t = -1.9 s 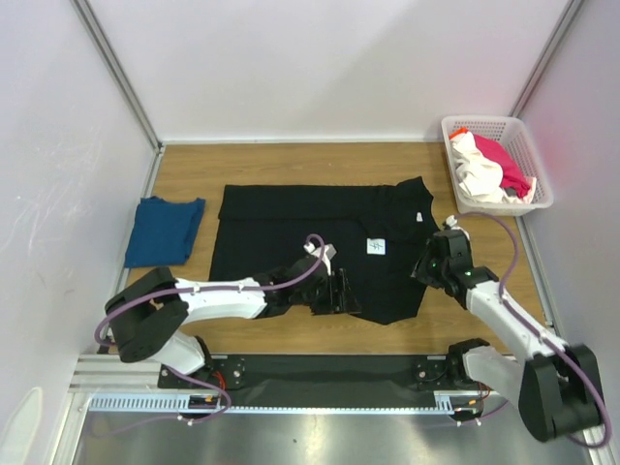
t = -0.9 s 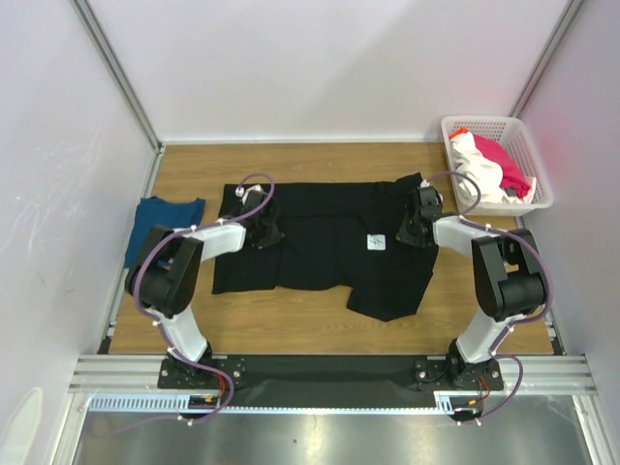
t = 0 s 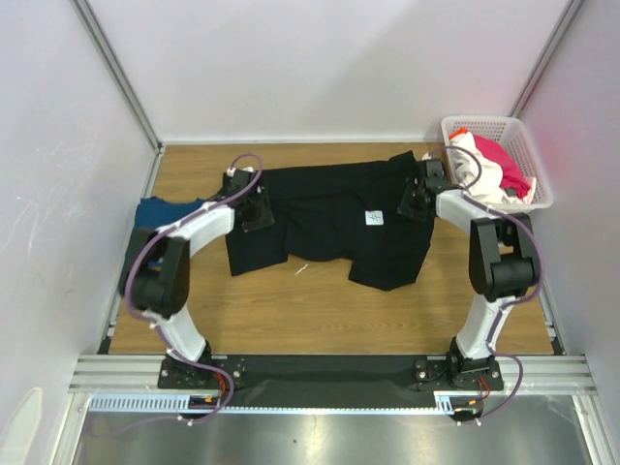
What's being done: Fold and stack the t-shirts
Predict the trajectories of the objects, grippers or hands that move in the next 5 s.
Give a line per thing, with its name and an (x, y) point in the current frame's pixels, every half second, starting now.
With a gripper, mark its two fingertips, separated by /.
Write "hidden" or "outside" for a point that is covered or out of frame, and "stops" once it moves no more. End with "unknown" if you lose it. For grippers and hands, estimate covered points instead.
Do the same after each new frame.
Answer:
robot's left gripper: (262, 226)/(273, 222) (224, 267)/(238, 257) (229, 263)/(231, 262) (218, 265)/(218, 265) (207, 265)/(207, 265) (208, 261)/(208, 261) (208, 259)/(208, 259) (201, 248)/(201, 248) (199, 249)/(199, 249) (202, 280)/(218, 267) (207, 284)/(218, 273)
robot's right gripper: (397, 213)/(399, 214) (405, 233)/(408, 235) (413, 233)/(416, 235) (420, 243)/(424, 245) (416, 260)/(436, 270) (408, 277)/(423, 287) (409, 278)/(411, 278) (414, 268)/(414, 268) (416, 240)/(416, 240) stops

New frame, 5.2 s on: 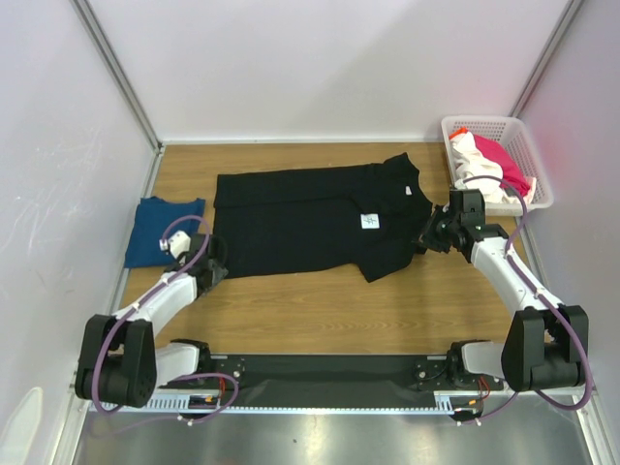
black t-shirt: (323, 220) (323, 220) (323, 220) (323, 220) (323, 218) (323, 211) (324, 203) (324, 198) stops
robot's left gripper: (208, 282)/(217, 273) (204, 279)/(213, 269) (205, 277)/(213, 267) (209, 274)/(209, 274) (206, 269)/(206, 269) (204, 258)/(204, 258) (204, 234)/(204, 234) (206, 206)/(206, 206) (209, 195)/(209, 195) stops
robot's right gripper: (415, 240)/(415, 240) (416, 241)/(416, 241) (417, 241)/(417, 241) (418, 241)/(418, 241) (419, 240)/(419, 240) (423, 224)/(423, 224) (419, 204)/(419, 204) (413, 183)/(413, 183) (409, 171)/(409, 171) (406, 173)/(406, 173) (402, 170)/(402, 170)

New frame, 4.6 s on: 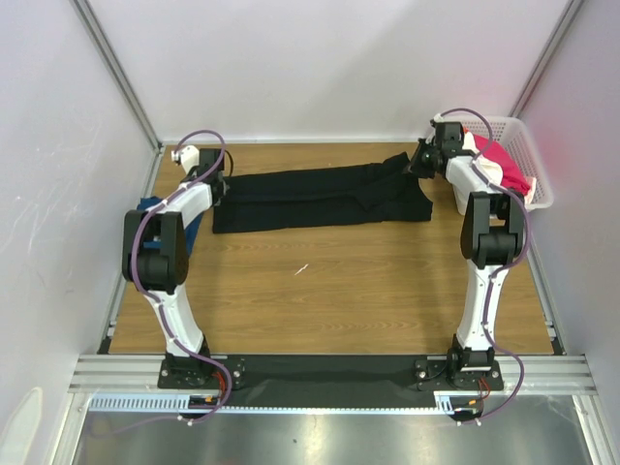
robot's left gripper: (211, 195)/(211, 195) (212, 193)/(212, 193) (212, 191)/(212, 191) (200, 197)/(222, 182) (238, 173)/(268, 166) (297, 190)/(326, 190) (326, 202)/(350, 192) (321, 210)/(343, 196) (315, 212)/(337, 198) (314, 211)/(337, 198) (286, 193)/(314, 187)
robot's right gripper: (405, 172)/(405, 172) (402, 170)/(402, 170) (402, 167)/(402, 167) (389, 157)/(411, 163) (383, 167)/(407, 175) (395, 179)/(414, 190) (388, 182)/(404, 193) (382, 175)/(395, 185) (367, 149)/(378, 158) (372, 145)/(387, 155) (366, 176)/(385, 189)

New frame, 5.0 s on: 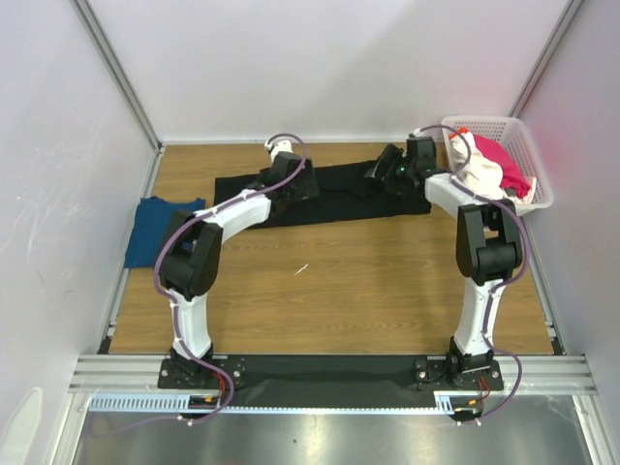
black t-shirt: (324, 192) (324, 193) (324, 193) (324, 193) (324, 193) (324, 193) (323, 193) (320, 192) (323, 210) (330, 228) (330, 230)
robot's left gripper: (286, 193)/(314, 187) (269, 207)/(296, 201) (270, 208)/(297, 201) (267, 206)/(294, 199) (266, 205)/(294, 198) (257, 183)/(286, 180) (252, 211)/(280, 209) (258, 225)/(285, 221) (314, 253)/(341, 256) (323, 277)/(351, 285) (292, 279)/(321, 287)
robot's right gripper: (366, 176)/(385, 189) (356, 175)/(366, 182) (346, 152)/(364, 166) (342, 158)/(360, 173) (334, 144)/(351, 157) (359, 137)/(383, 149) (366, 183)/(389, 196) (363, 173)/(385, 185) (349, 163)/(371, 172) (329, 144)/(352, 149) (326, 151)/(352, 154)

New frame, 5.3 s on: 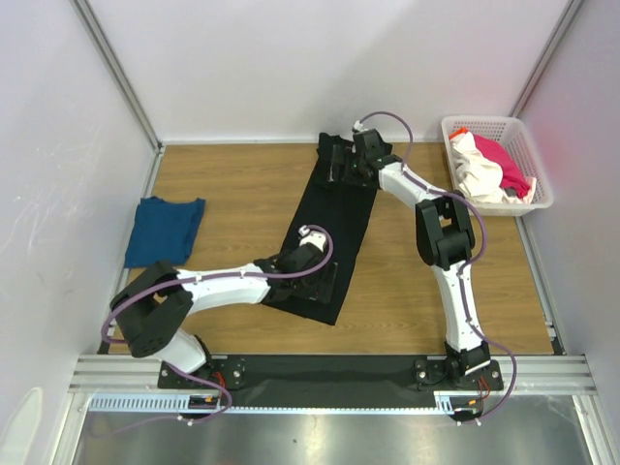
black t-shirt: (330, 230) (332, 234) (328, 239) (328, 239) (328, 239) (328, 239) (328, 239) (328, 239) (328, 239) (328, 239) (326, 245)
robot's left gripper: (300, 283)/(329, 292) (314, 297)/(344, 306) (318, 306)/(349, 316) (274, 236)/(305, 236) (265, 241)/(290, 235) (263, 280)/(289, 273) (266, 317)/(291, 310) (271, 321)/(295, 315) (276, 320)/(295, 315) (281, 322)/(291, 319) (284, 330)/(284, 330)
robot's right gripper: (330, 179)/(356, 182) (326, 185)/(352, 187) (319, 186)/(344, 187) (331, 146)/(360, 147) (363, 224)/(389, 230) (359, 281)/(383, 290) (359, 315)/(377, 322) (355, 323)/(368, 328) (361, 327)/(361, 327) (360, 326)/(360, 326) (365, 328)/(365, 328)

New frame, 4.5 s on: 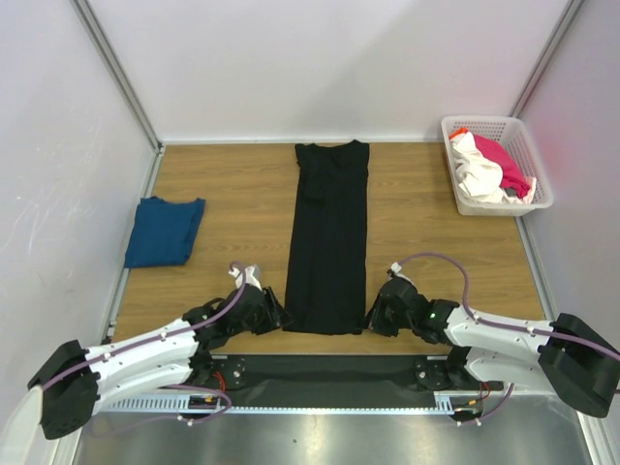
black t-shirt: (328, 239) (326, 245) (324, 246) (323, 227) (324, 218) (324, 214) (324, 213) (326, 210) stops
robot's left gripper: (281, 322)/(291, 319) (284, 330)/(284, 330) (281, 333)/(281, 333) (278, 284)/(278, 284) (287, 245)/(287, 245) (289, 225)/(289, 225) (289, 226)/(289, 226) (295, 219)/(295, 219) (295, 218)/(296, 217) (271, 184)/(300, 179) (283, 254)/(310, 253)
robot's right gripper: (360, 326)/(360, 326) (365, 328)/(365, 328) (367, 333)/(367, 333) (364, 283)/(364, 283) (359, 239)/(359, 239) (351, 220)/(351, 220) (358, 220)/(358, 220) (358, 215)/(358, 215) (357, 212)/(362, 213) (348, 180)/(373, 184) (339, 238)/(363, 241)

